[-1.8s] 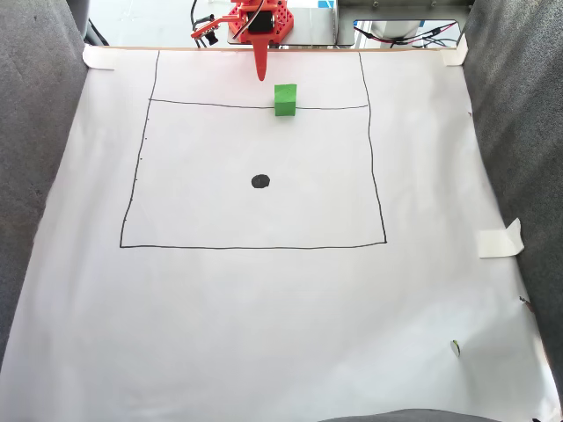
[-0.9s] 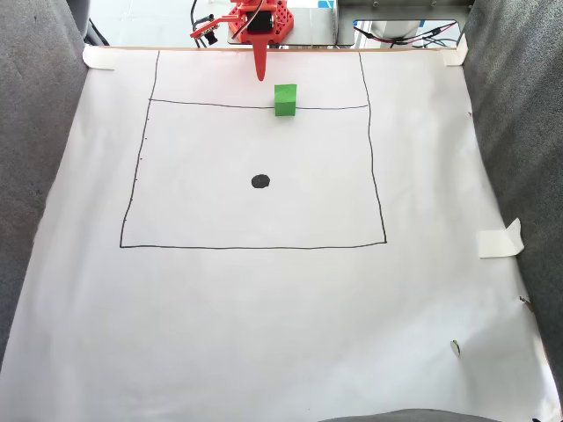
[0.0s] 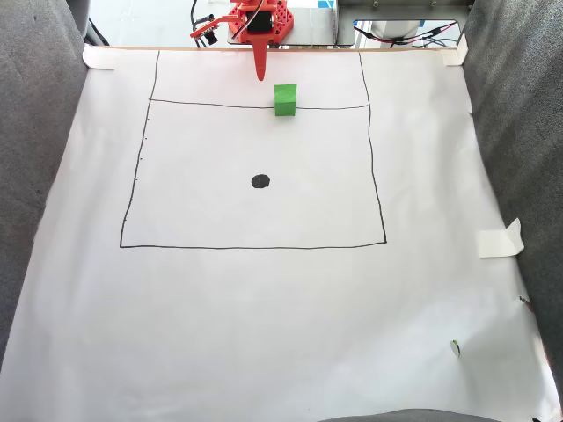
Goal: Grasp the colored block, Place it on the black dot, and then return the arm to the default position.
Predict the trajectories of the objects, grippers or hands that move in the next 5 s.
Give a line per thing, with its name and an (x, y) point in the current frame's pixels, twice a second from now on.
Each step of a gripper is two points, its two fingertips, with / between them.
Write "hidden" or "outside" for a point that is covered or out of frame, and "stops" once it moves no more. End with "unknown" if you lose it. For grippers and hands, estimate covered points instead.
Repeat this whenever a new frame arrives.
gripper: (261, 84)/(261, 84) (262, 82)/(262, 82) (278, 46)/(278, 46) (284, 74)/(284, 74) (284, 75)/(284, 76) (282, 75)/(280, 102) (279, 66)/(278, 100) (278, 66)/(278, 101) (278, 72)/(278, 107) (278, 78)/(278, 102) (276, 75)/(276, 85)

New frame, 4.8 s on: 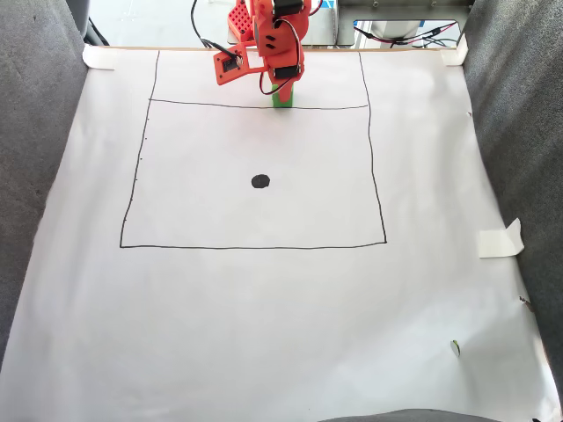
green block: (282, 93) (276, 107) (269, 120) (263, 134) (256, 156) (256, 164) (254, 168) (260, 169) stops
gripper: (277, 78)/(277, 88) (277, 75)/(275, 86) (270, 109)/(265, 119) (266, 130)/(260, 138) (258, 156)/(252, 165) (259, 161)/(253, 170) (258, 162)/(252, 171) (259, 158)/(253, 167) (264, 159)/(259, 168) stops

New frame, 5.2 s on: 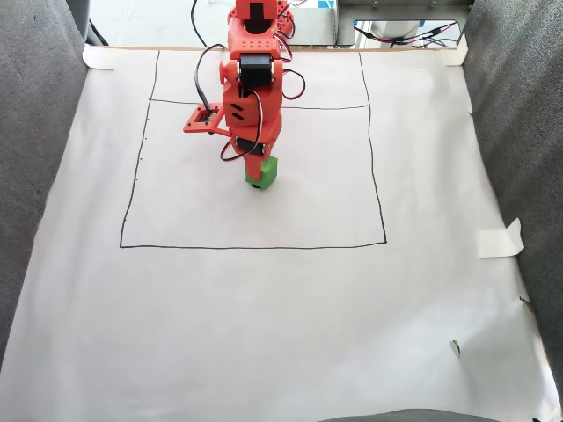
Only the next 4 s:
gripper: (263, 159)/(258, 168) (262, 159)/(256, 168) (261, 159)/(254, 171) (260, 147)/(228, 199) (278, 109)/(255, 158) (277, 65)/(276, 67) (268, 64)/(268, 64) (258, 61)/(258, 61) (257, 67)/(257, 67)

